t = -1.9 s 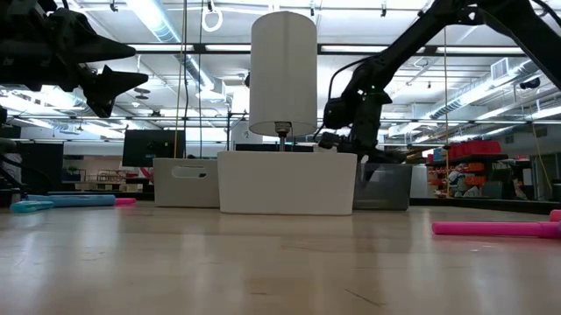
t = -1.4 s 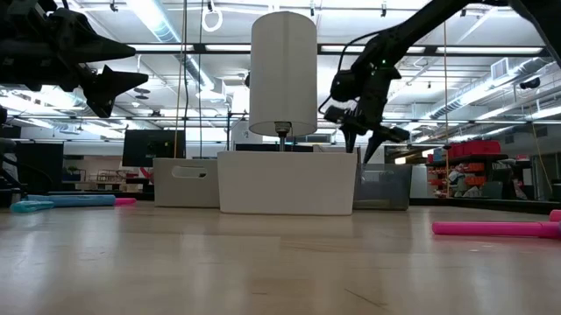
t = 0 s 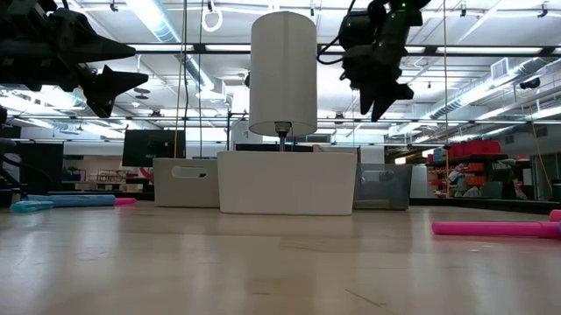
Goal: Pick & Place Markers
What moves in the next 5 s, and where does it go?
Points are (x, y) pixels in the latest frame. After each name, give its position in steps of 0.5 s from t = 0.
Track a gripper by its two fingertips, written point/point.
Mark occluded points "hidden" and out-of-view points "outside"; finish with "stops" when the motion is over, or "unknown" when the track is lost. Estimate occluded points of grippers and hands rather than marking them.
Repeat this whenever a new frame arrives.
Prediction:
robot's right gripper: (363, 115)/(373, 122) (380, 115)/(382, 121) (391, 94)/(389, 101) (415, 69)/(407, 80) (465, 35)/(446, 54) (474, 50)/(453, 69) (507, 111)/(481, 124) (520, 184)/(490, 186) (548, 244)/(509, 237) (513, 215)/(492, 214) (488, 209)/(482, 208)

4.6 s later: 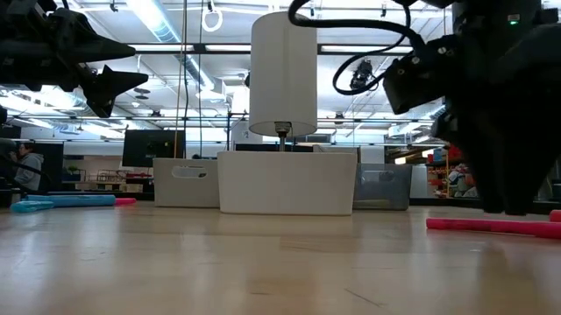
pink marker: (501, 227) (501, 227) (501, 227) (501, 201) (500, 174) (496, 139) (488, 93) (448, 112) (412, 129) (384, 138) (361, 139)
robot's right gripper: (507, 209)/(490, 208) (483, 209)/(478, 208) (492, 229)/(487, 228) (488, 234)/(487, 234) (481, 204)/(481, 205) (466, 136)/(466, 136) (447, 103)/(447, 103) (420, 121)/(420, 121) (396, 133)/(396, 133) (376, 141)/(376, 141) (354, 141)/(354, 141)

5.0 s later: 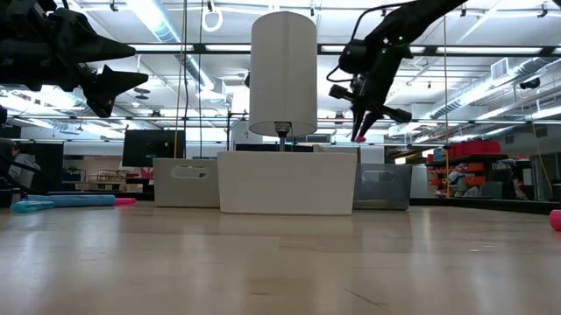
pink marker: (359, 139) (361, 162) (361, 181) (362, 186) (366, 201) stops
robot's right gripper: (353, 142)/(353, 142) (357, 167)/(357, 167) (354, 190)/(355, 190) (354, 193)/(361, 194) (346, 190)/(368, 195) (346, 165)/(368, 171) (349, 139)/(368, 148) (348, 121)/(361, 136) (372, 97)/(375, 119) (436, 68)/(421, 101) (394, 24)/(382, 64)

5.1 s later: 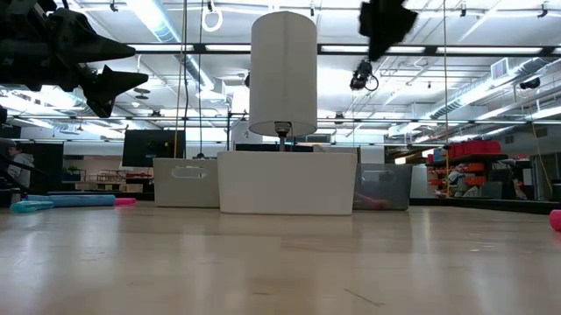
robot's left gripper: (147, 78)/(134, 53) (147, 78)/(134, 53) (147, 78)/(134, 53) (147, 77)/(134, 52) (147, 69)/(140, 45) (137, 54)/(138, 7) (128, 26)/outside (120, 43)/(139, 16) (113, 82)/(140, 76) (95, 99)/(118, 107) (102, 138)/(122, 143)
robot's right gripper: (386, 16)/(375, 58) outside/(308, 28) outside/(296, 21) outside outside/(261, 3) outside/(263, 25) outside/(265, 23) outside/(262, 20) outside/(267, 18) outside/(272, 21) outside/(273, 21)

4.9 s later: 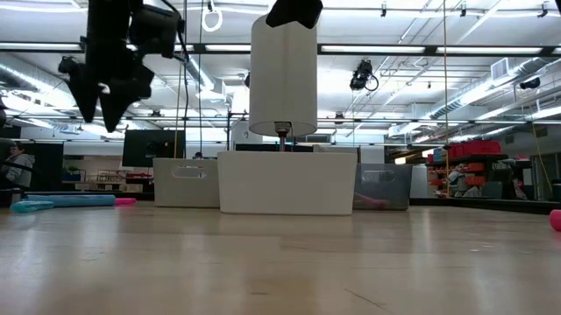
pink marker: (95, 201) (95, 201) (95, 201) (95, 201) (96, 202) (99, 192) (104, 176) (110, 156) (114, 122) (128, 81) (165, 31)
robot's left gripper: (93, 125)/(114, 134) (117, 155)/(135, 158) (114, 186)/(133, 186) (118, 202)/(136, 204) (120, 204)/(135, 206) (125, 205)/(130, 206) (132, 193)/(136, 193) (143, 163)/(147, 162) (151, 125)/(155, 123) (160, 83)/(162, 78) (199, 21)/(200, 14)
robot's right gripper: outside/(273, 22) outside/(274, 20) outside/(265, 14) outside/(260, 10) outside/(259, 12) outside/(259, 12) outside/(260, 12) outside/(260, 12) outside/(259, 13) outside/(257, 13) outside

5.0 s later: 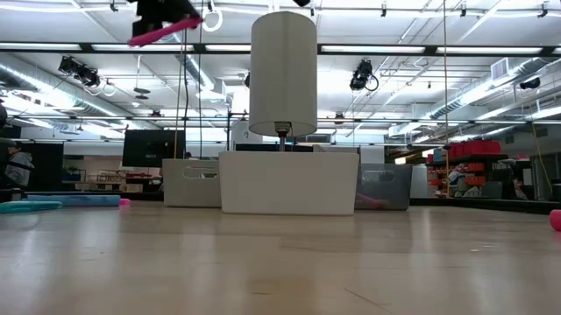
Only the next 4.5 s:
robot's left gripper: (199, 21)/(200, 14) outside outside outside outside outside outside outside stops

